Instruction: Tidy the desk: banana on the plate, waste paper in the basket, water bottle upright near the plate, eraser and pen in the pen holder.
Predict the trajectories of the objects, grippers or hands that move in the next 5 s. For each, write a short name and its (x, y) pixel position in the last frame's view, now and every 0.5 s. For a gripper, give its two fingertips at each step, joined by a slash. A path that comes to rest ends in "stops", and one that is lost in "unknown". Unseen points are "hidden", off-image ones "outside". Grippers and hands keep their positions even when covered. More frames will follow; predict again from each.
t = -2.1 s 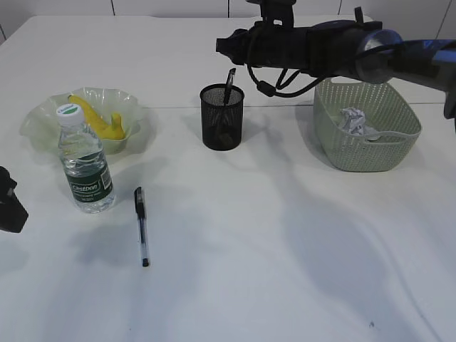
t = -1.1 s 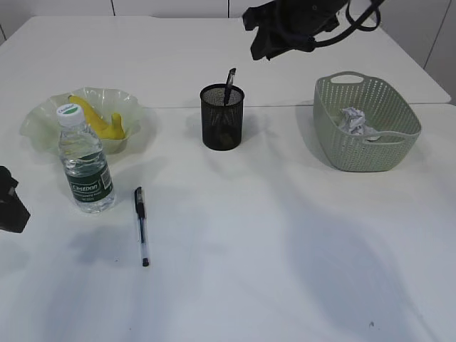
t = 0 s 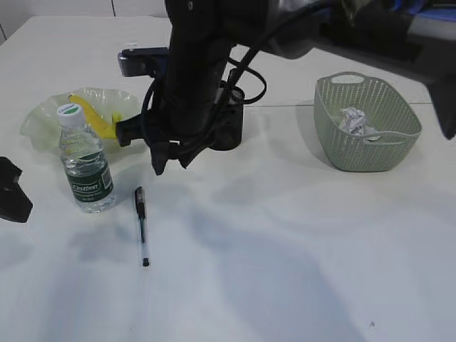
black-capped clear pen: (142, 227) (142, 227) (142, 227) (142, 227) (142, 227) (144, 226) (146, 225) (149, 224) (149, 224) (151, 216) (144, 194)
robot's left gripper: outside/(23, 214) outside stops
robot's right gripper: (158, 166)/(180, 161) (149, 201)/(172, 195) (136, 207)/(159, 204) (131, 206)/(154, 204) (133, 222)/(155, 219) (133, 223)/(154, 220) (141, 220)/(157, 217) (146, 218)/(153, 217) (148, 218)/(151, 218) (148, 213)/(151, 212) (141, 189)/(144, 189)

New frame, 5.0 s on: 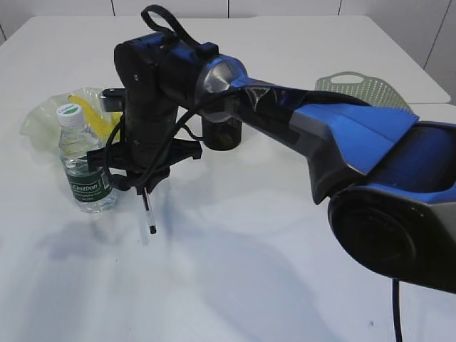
black-capped clear pen: (144, 192) (187, 163) (255, 153) (297, 160) (292, 147) (276, 93) (258, 57) (242, 42) (232, 43) (229, 59) (227, 71)
robot's right gripper: (141, 187)/(144, 186) (183, 161)/(185, 161) (248, 148)/(251, 147) (295, 159)/(298, 158) (281, 143)/(284, 143) (273, 90)/(275, 90) (256, 57)/(258, 56) (239, 41)/(241, 40) (231, 40)/(233, 40) (229, 56)/(231, 56) (228, 66)/(230, 65)

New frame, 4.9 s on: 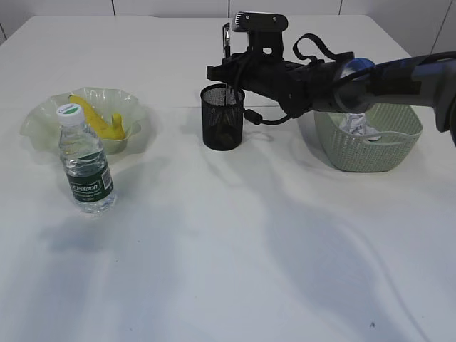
black-capped clear pen: (227, 71) (227, 74) (227, 74) (218, 99) (220, 107) stops
robot's right gripper: (228, 65)/(230, 65) (227, 69)/(229, 69) (226, 69)/(230, 69) (224, 70)/(231, 69) (225, 73)/(232, 72) (240, 53)/(248, 52) (284, 52)/(293, 50) (341, 64)/(367, 59) (373, 99)/(400, 96) (414, 144)/(443, 137) (434, 130)/outside

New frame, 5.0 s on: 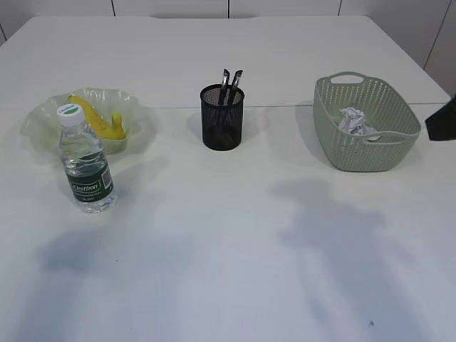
robot's right gripper: (434, 130)/outside outside outside stops

